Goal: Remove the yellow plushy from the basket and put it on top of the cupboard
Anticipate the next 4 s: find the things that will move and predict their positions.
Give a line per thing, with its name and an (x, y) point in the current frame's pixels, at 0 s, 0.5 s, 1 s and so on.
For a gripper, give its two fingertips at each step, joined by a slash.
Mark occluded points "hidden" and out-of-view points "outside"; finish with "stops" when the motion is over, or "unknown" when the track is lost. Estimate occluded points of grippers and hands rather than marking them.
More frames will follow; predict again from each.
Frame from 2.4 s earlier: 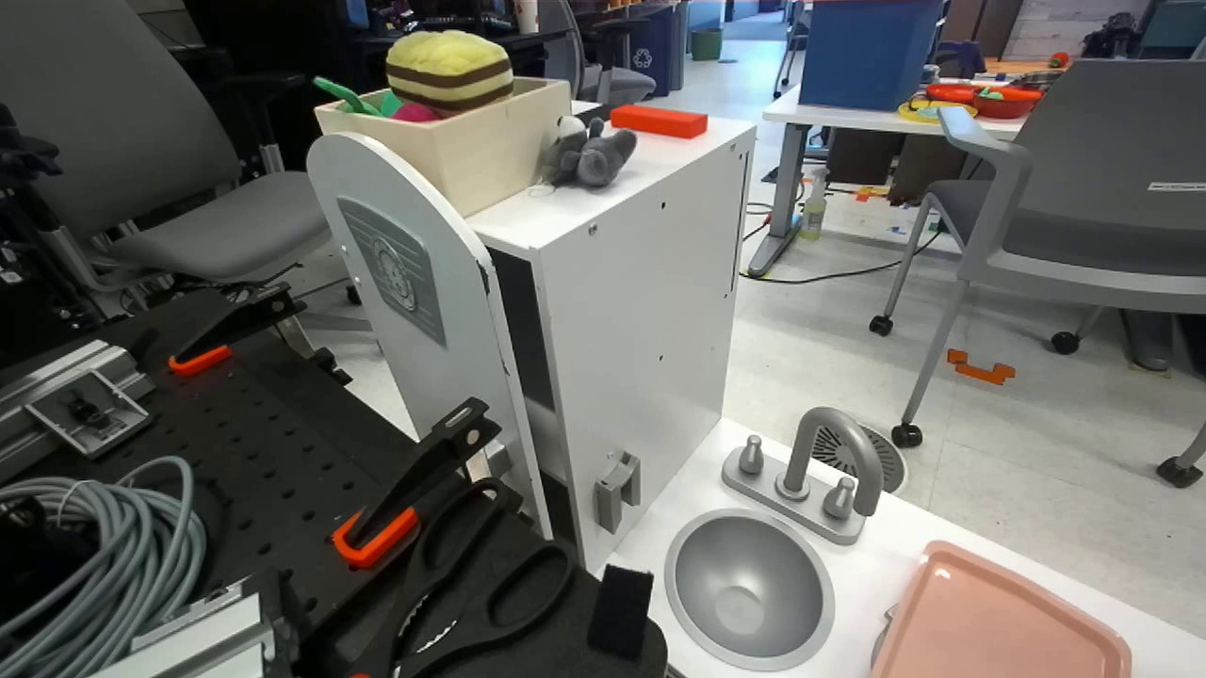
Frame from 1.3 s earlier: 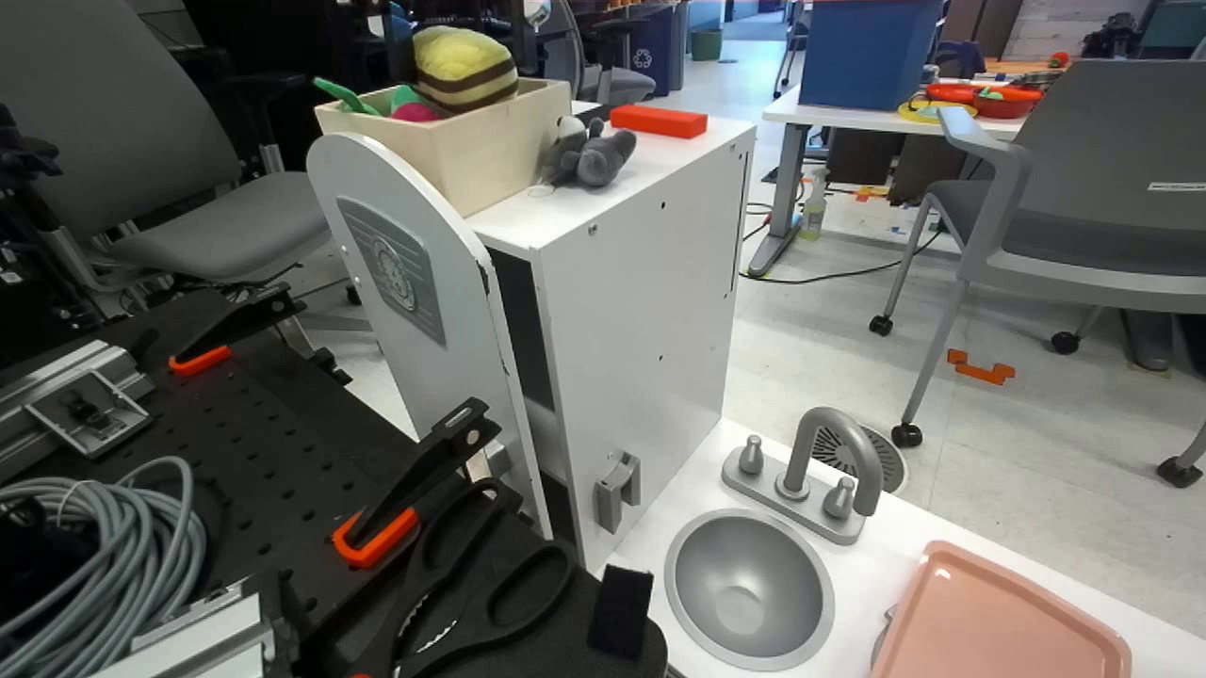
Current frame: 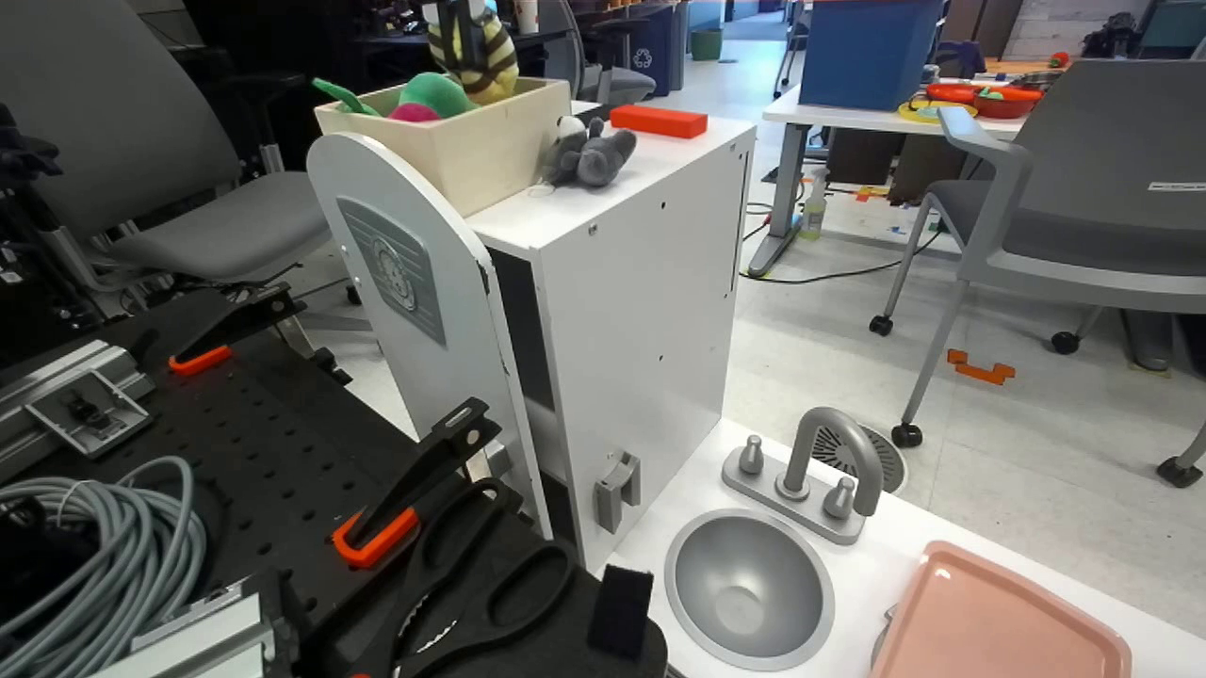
yellow plush toy with brown stripes: (475, 53) (524, 19) (564, 25) (597, 54) (627, 85) (657, 116) stops
black robot gripper: (456, 70)/(480, 68) (505, 29)/(527, 27) (548, 37)/(567, 34) outside outside outside outside outside outside

